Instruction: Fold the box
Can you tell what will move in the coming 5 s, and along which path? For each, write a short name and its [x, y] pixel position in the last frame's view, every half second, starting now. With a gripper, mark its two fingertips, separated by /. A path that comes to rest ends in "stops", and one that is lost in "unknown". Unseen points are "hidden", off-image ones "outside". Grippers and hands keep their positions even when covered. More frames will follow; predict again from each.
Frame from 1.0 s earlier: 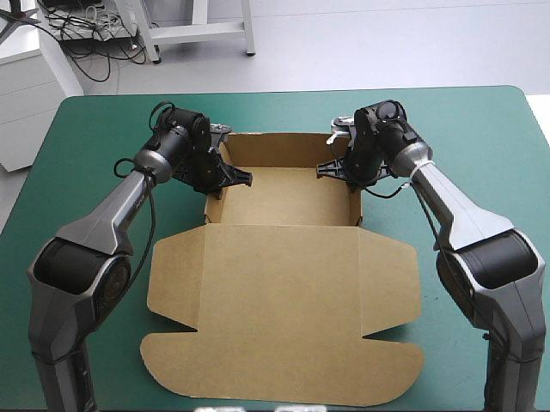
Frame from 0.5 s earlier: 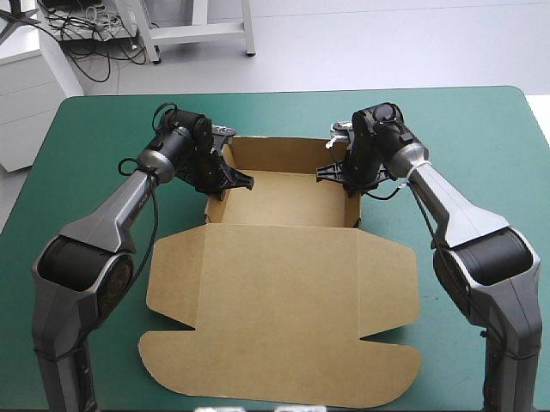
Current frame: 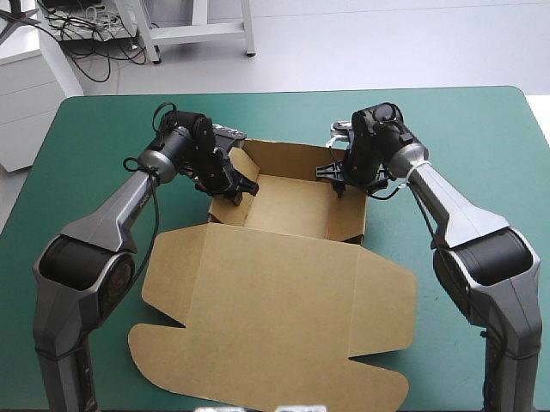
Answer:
brown cardboard box: [277, 283] [277, 283] [277, 283] [277, 283] [278, 284] [280, 285] [282, 287] [416, 256] [475, 247] [480, 248] [481, 245]
left gripper: [209, 197]/[237, 205] [208, 164]/[228, 155] [199, 140]/[210, 114] [152, 149]/[154, 116] [121, 193]/[118, 154] [115, 294]/[116, 253] [110, 394]/[113, 351] [112, 397]/[115, 355] [113, 397]/[116, 355] [113, 397]/[116, 355] [115, 393]/[118, 351]
right gripper: [339, 197]/[371, 194] [357, 173]/[400, 172] [370, 157]/[421, 157] [360, 177]/[408, 177] [354, 194]/[395, 193] [355, 204]/[379, 203] [356, 214]/[363, 213] outside outside outside outside

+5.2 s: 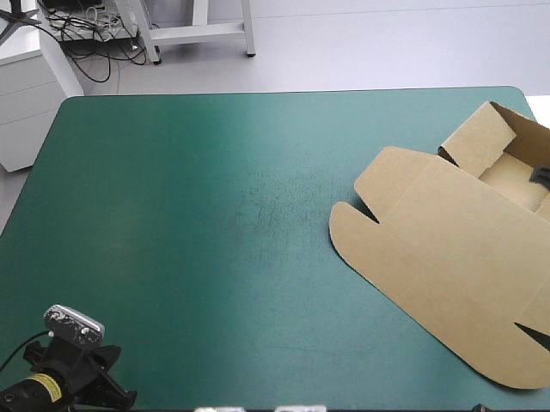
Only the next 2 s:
left gripper: [117, 391]/[119, 348] [125, 371]/[125, 324] [127, 376]/[128, 324] stops
right gripper: outside [502, 307]/[548, 313] [486, 346]/[547, 351] [482, 348]/[544, 354] [479, 349]/[541, 355]

